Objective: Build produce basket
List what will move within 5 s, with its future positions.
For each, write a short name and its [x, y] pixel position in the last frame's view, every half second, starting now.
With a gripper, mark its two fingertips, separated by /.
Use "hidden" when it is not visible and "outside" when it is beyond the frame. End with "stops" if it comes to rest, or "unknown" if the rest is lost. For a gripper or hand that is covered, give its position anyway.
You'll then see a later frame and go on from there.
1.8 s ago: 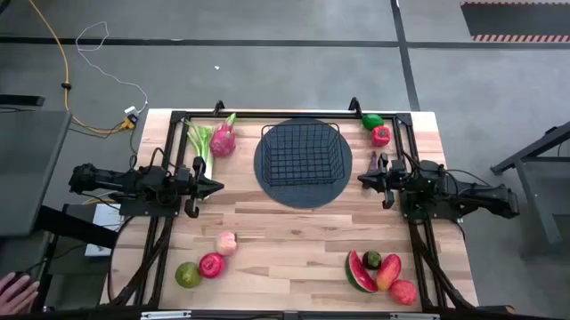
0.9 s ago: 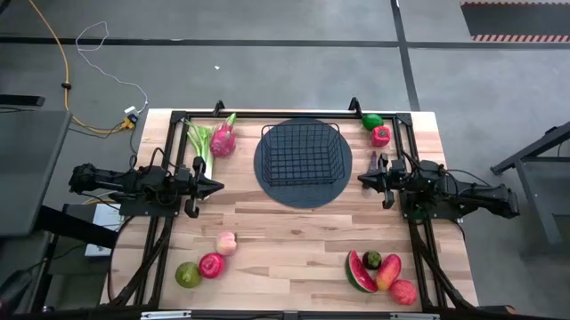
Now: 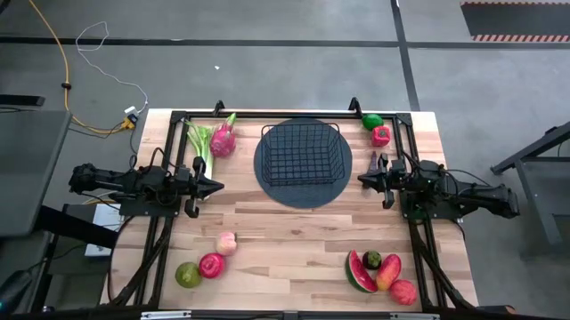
robot's left gripper: [224, 187]/[224, 187] [224, 187]/[224, 187] [224, 187]/[224, 187] [224, 187]/[224, 187] [224, 187]/[224, 187] [224, 187]/[224, 187] [215, 159]/[214, 160] [213, 136]/[214, 146] [208, 125]/[209, 136] [222, 129]/[232, 148] [209, 152]/[225, 160]

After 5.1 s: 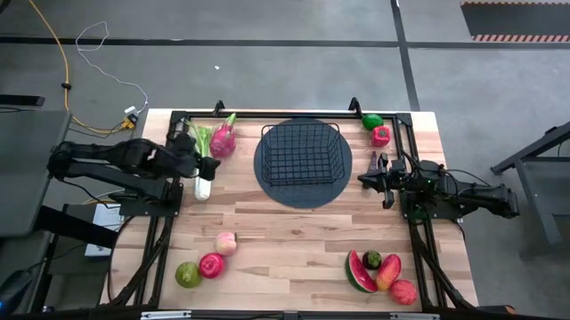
green and white celery: [202, 159] [202, 159] [202, 159] [202, 159] [202, 160] [197, 163] [193, 145] [230, 88] [298, 124] [322, 140] [315, 138]
robot's left gripper: [201, 156]/[219, 162] [192, 173]/[214, 175] [188, 168]/[210, 169] [194, 174]/[214, 171] [199, 173]/[213, 171] [193, 174]/[201, 173] [194, 155]/[201, 154] [239, 104]/[244, 106] [308, 129]/[311, 136] [308, 144]/[308, 152] [298, 140]/[299, 147]

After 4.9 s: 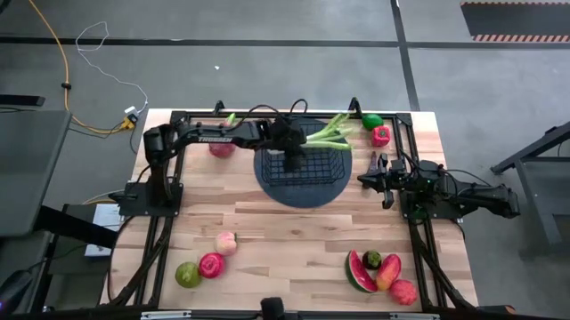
robot's left gripper: [300, 140]/[301, 147] [303, 140]/[304, 146] [304, 137]/[305, 146] [302, 135]/[305, 150] [301, 124]/[306, 139] [280, 128]/[286, 143] [238, 133]/[240, 150] [215, 129]/[218, 146] [227, 132]/[229, 148] [227, 130]/[231, 145] [226, 128]/[230, 143]
robot's right gripper: [357, 178]/[357, 178] [357, 178]/[357, 178] [357, 178]/[357, 178] [357, 178]/[357, 178] [357, 178]/[357, 178] [357, 178]/[357, 178] [362, 164]/[362, 164] [390, 137]/[390, 137] [379, 122]/[379, 122] [370, 156]/[381, 152] [364, 178]/[379, 181]

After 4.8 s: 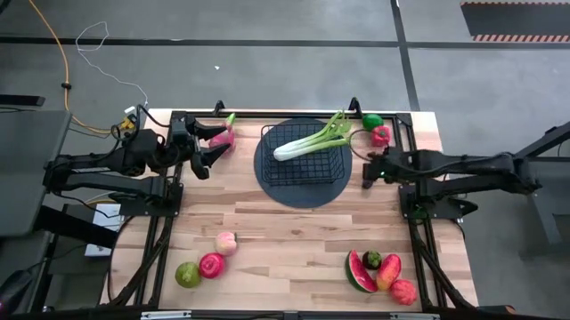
purple eggplant: [370, 172] [370, 172] [370, 172] [371, 157] [351, 142] [313, 160] [309, 162] [305, 163] stops
robot's right gripper: [367, 174]/[383, 176] [365, 177]/[380, 181] [369, 179]/[380, 181] [382, 152]/[389, 152] [336, 131]/[340, 125] [316, 168]/[316, 161] [321, 174]/[319, 166] [327, 176]/[324, 161] [336, 152]/[343, 139] [349, 142]/[358, 133] [354, 129]/[366, 124]

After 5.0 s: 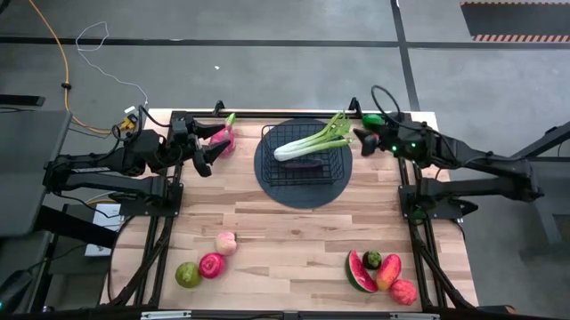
red bell pepper: [380, 136] [380, 136] [380, 136] [380, 136] [380, 136] [380, 136] [381, 136] [381, 137] [381, 135] [364, 133] [341, 138]
robot's right gripper: [354, 129]/[366, 124] [368, 132]/[382, 131] [378, 133]/[393, 134] [372, 128]/[386, 129] [375, 126]/[391, 129] [370, 131]/[390, 135] [375, 134]/[396, 136] [374, 132]/[394, 136] [375, 136]/[388, 139] [369, 97]/[383, 96] [336, 143]/[339, 131]

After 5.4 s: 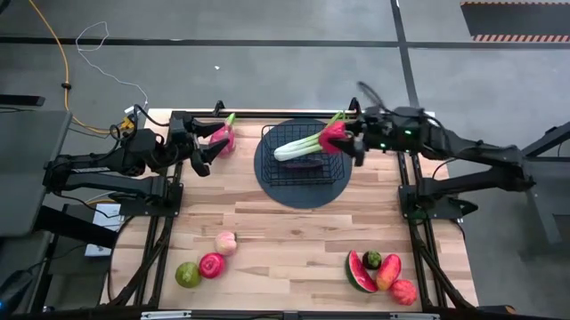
red bell pepper: [334, 137] [319, 158] [320, 162] [322, 165] [322, 167] [320, 169] [317, 169] [313, 168] stops
robot's left gripper: [224, 124]/[229, 139] [224, 124]/[229, 139] [224, 124]/[229, 139] [224, 124]/[229, 139] [223, 122]/[229, 136] [223, 121]/[229, 136] [224, 123]/[230, 137] [223, 122]/[230, 136] [224, 123]/[230, 138] [222, 120]/[229, 133] [218, 118]/[232, 127]
robot's right gripper: [328, 141]/[332, 129] [312, 163]/[318, 150] [313, 170]/[322, 159] [313, 167]/[326, 159] [312, 168]/[326, 162] [311, 169]/[327, 162] [308, 162]/[326, 152] [323, 161]/[329, 143] [335, 155]/[335, 135] stops

